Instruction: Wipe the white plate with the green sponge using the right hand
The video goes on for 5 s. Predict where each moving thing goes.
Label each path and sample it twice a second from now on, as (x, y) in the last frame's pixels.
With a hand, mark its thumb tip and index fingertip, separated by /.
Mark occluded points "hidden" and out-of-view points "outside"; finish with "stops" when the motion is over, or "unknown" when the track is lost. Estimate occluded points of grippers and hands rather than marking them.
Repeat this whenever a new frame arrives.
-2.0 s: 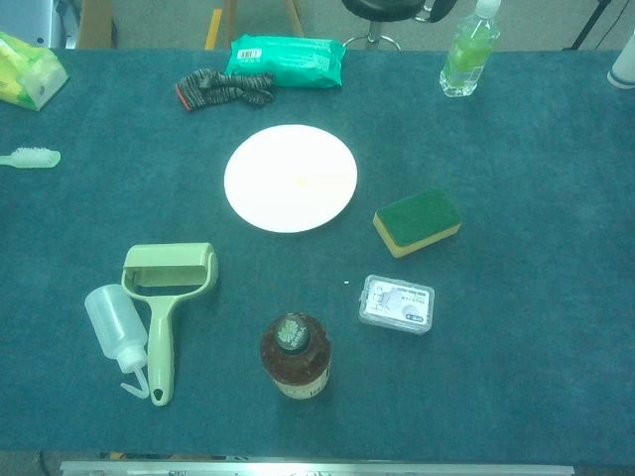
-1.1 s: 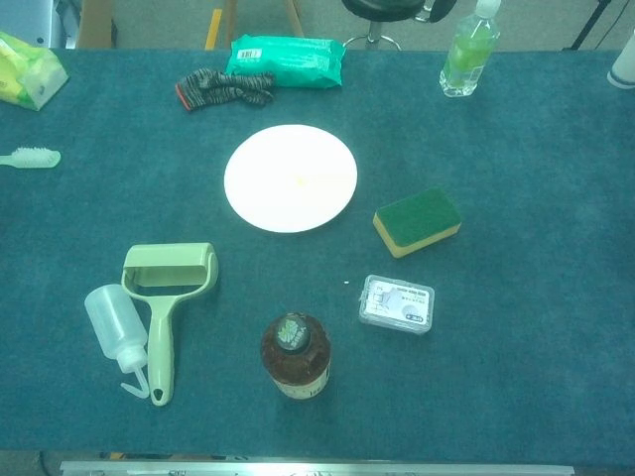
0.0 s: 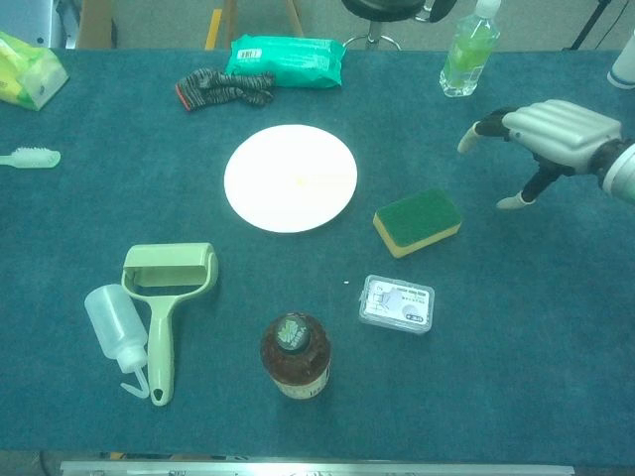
green and yellow sponge: (418, 223) (418, 223) (412, 224) (412, 224) (412, 222) (404, 200) (386, 163) (354, 147) (328, 153) (310, 156) (307, 157)
five-fingered robot hand: (498, 205)/(460, 150) (462, 219)/(420, 169) (449, 229)/(403, 179) (449, 244)/(404, 195) (444, 237)/(404, 189) (435, 214)/(399, 169) (415, 177)/(385, 136) (383, 161)/(355, 123) (359, 161)/(328, 126) (340, 163)/(309, 131) (339, 163)/(305, 133)

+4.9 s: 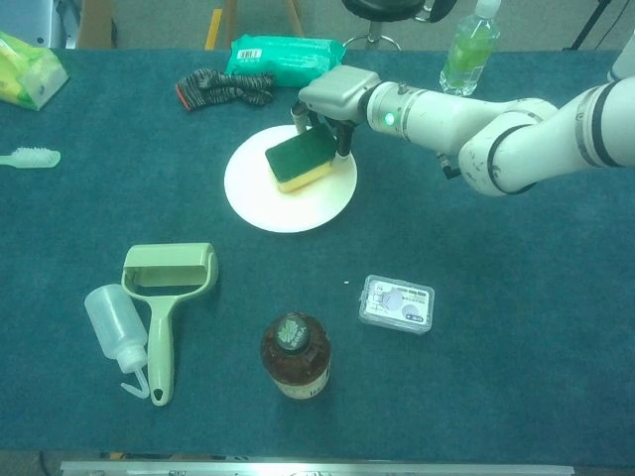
green and yellow sponge: (303, 158) (326, 157) (310, 152) (305, 154) (322, 156) (328, 145) (317, 149) (325, 152) (336, 138) (317, 140) (329, 147)
five-fingered robot hand: (334, 163)/(301, 133) (357, 163)/(324, 132) (342, 158)/(309, 127) (336, 159)/(303, 128) (352, 162)/(320, 130) (359, 153)/(327, 119) (347, 156)/(316, 123) (355, 158)/(324, 127) (367, 146)/(335, 113) (348, 147)/(316, 114) (360, 154)/(329, 123)

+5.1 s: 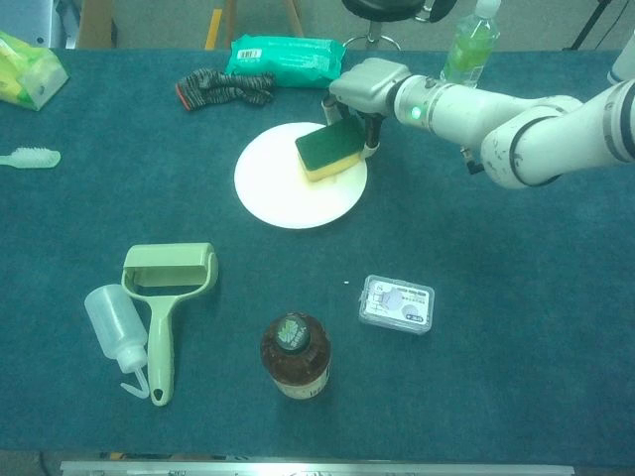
green and yellow sponge: (331, 149) (343, 133) (315, 154) (350, 142) (384, 134) (443, 172) (471, 205) (473, 215) stops
five-fingered robot hand: (362, 156)/(331, 125) (373, 140)/(342, 107) (343, 160)/(314, 127) (380, 149)/(349, 118) (414, 144)/(384, 108) (475, 185)/(446, 145) (502, 218)/(474, 179) (513, 226)/(461, 149) outside outside outside

